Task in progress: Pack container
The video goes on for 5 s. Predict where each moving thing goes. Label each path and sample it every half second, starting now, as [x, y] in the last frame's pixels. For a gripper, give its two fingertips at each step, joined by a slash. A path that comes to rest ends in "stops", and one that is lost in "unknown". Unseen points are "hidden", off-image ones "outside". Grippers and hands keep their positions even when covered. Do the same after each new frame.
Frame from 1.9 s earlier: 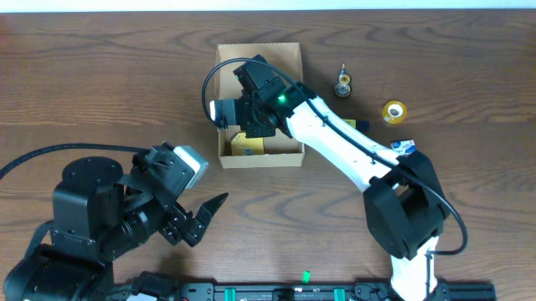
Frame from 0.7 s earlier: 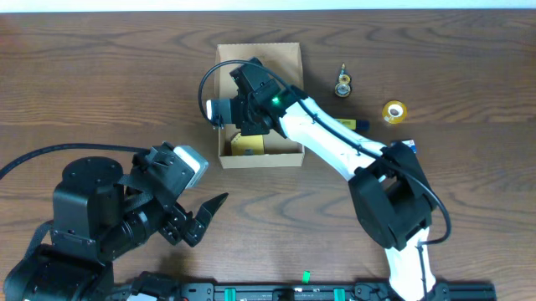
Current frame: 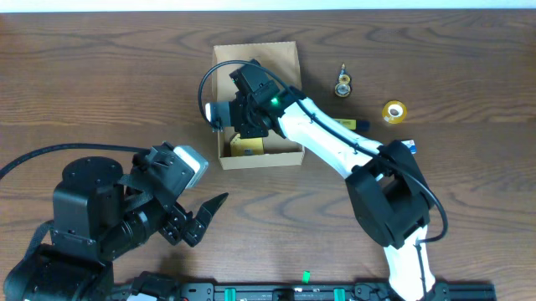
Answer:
right gripper: [250, 130]/[250, 115] [250, 130]/[250, 116] [250, 130]/[250, 116] [250, 131]/[250, 116] [250, 133]/[250, 114] [250, 135]/[250, 112] [255, 138]/[258, 115] [260, 138]/[268, 116] [288, 115]/[303, 99] [363, 96]/[385, 92] [391, 99]/[414, 98]

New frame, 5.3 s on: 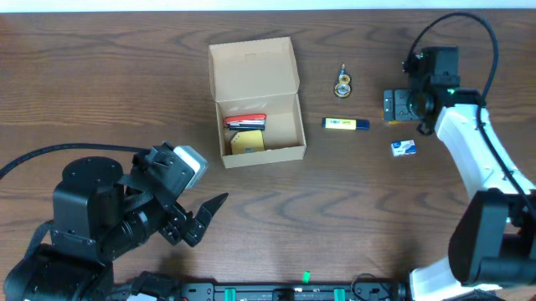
yellow tape roll: [394, 112] hidden hidden [392, 114] [391, 102] hidden hidden [284, 128] hidden hidden hidden
right gripper: [387, 110]/[410, 109] [382, 111]/[408, 110] [379, 112]/[406, 111] [382, 112]/[403, 111] [382, 98]/[401, 97] [343, 99]/[363, 95] [289, 113]/[308, 105] [276, 118]/[295, 111] [277, 120]/[294, 113] stops

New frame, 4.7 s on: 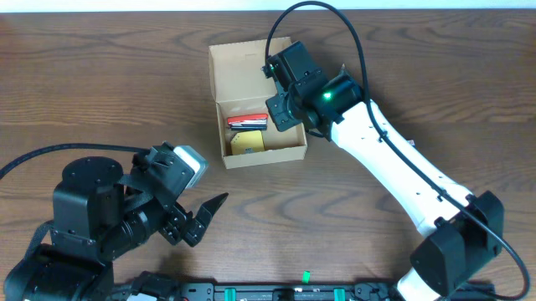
open cardboard box: [258, 102] [258, 102] [258, 102] [259, 102] [263, 102] [275, 104] [285, 106] [288, 106] stops
red and black stapler: [247, 122] [247, 122] [247, 122] [248, 122] [252, 122] [262, 123] [271, 124] [274, 125] stops
yellow notepad: [248, 142] [248, 142] [248, 142] [248, 142] [251, 142] [259, 143] [266, 143] [268, 144] stops
yellow tape roll: hidden hidden [283, 121] [284, 122] [288, 125] [299, 134] [308, 142] [311, 147] [313, 152] stops
right gripper: [279, 123]/[292, 116] [276, 122]/[289, 115] [266, 118]/[279, 112] [271, 117]/[284, 112] [281, 119]/[294, 115] [286, 124]/[298, 120] [290, 128]/[302, 125] [289, 128]/[301, 125] [288, 129]/[301, 125] [308, 134]/[321, 131] [323, 136]/[336, 135]

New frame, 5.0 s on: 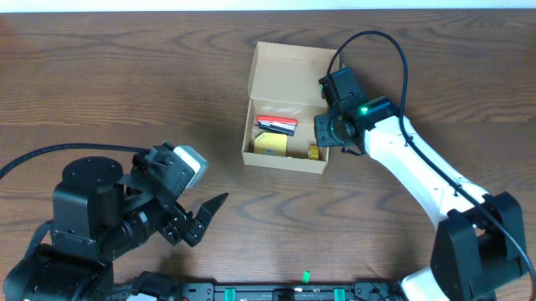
left gripper: [228, 194]/[189, 164] [228, 194]/[189, 164] [228, 194]/[189, 164] [228, 194]/[189, 164] [228, 194]/[189, 164] [228, 194]/[189, 164] [228, 194]/[189, 164] [228, 194]/[189, 164] [228, 194]/[189, 164] [226, 201]/[188, 171] [223, 220]/[185, 189]
right gripper: [323, 136]/[336, 135] [322, 131]/[334, 129] [321, 133]/[334, 131] [320, 133]/[333, 131] [321, 119]/[334, 115] [314, 133]/[325, 126] [308, 139]/[319, 132] [302, 139]/[313, 133] [303, 114]/[316, 109] [315, 88]/[328, 84] [327, 94]/[341, 90]

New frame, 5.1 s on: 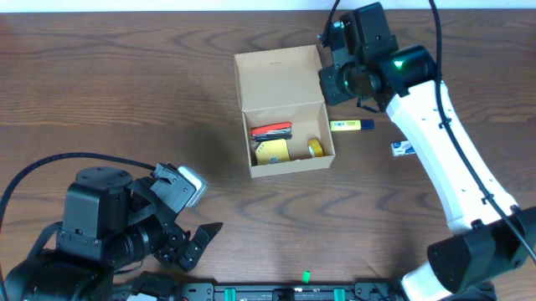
right gripper: [330, 95]/[343, 91] [334, 110]/[348, 105] [333, 107]/[349, 103] [340, 94]/[358, 88] [350, 75]/[368, 71] [343, 75]/[362, 71] [333, 82]/[355, 78] [332, 81]/[353, 78] [333, 83]/[351, 80] [337, 83]/[349, 81] [339, 81]/[350, 80]

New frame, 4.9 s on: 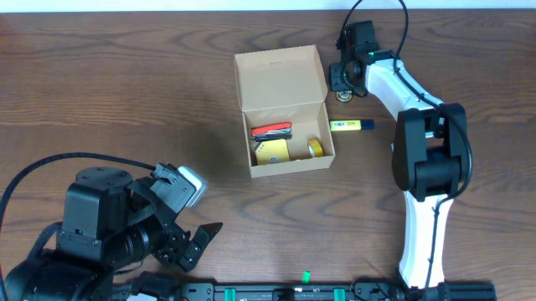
correction tape dispenser: [344, 86] [349, 79] [359, 74] [287, 116] [275, 146] [274, 152] stops
right gripper: [338, 83]/[349, 81] [343, 75]/[354, 74] [353, 71]/[365, 69] [279, 118]/[289, 110] [274, 150]/[277, 140] [272, 155]/[274, 145] [273, 156]/[275, 143] [273, 156]/[277, 140] [294, 125]/[301, 109] [378, 100]/[392, 87] [401, 115]/[418, 105]

